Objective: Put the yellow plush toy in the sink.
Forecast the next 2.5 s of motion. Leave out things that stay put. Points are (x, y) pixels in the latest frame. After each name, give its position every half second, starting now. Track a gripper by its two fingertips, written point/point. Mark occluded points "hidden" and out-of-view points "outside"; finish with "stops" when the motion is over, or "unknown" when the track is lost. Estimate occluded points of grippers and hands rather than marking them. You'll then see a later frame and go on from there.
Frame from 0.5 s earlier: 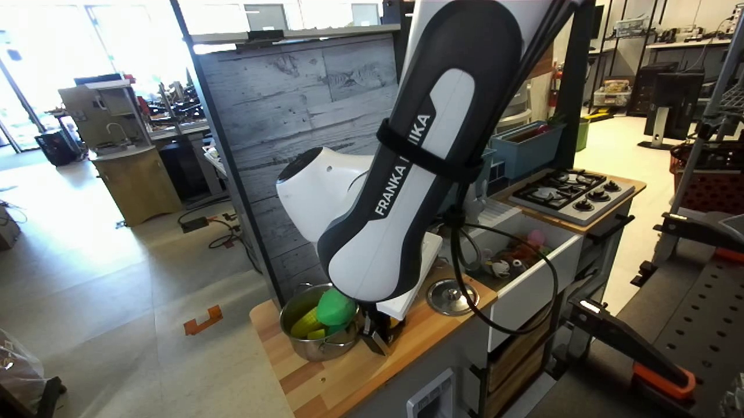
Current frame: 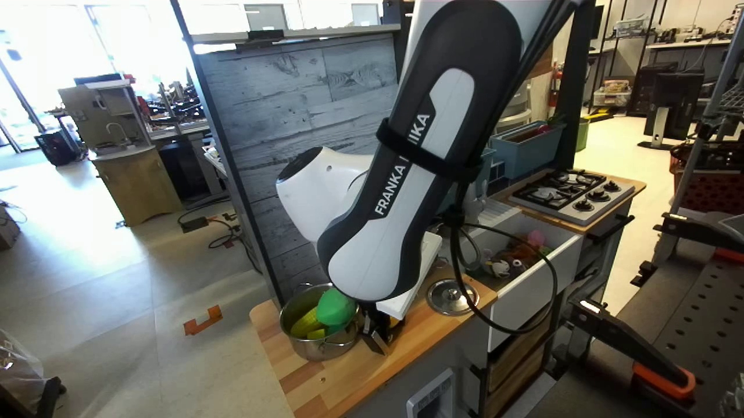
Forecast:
yellow plush toy: hidden (397, 313) (467, 216) (478, 257) (480, 277) (478, 276)
gripper: (403, 329)/(403, 329) (409, 322)/(409, 322) (487, 223)/(478, 237) (482, 202)/(463, 226) (452, 219)/(426, 240) (455, 218)/(425, 243)

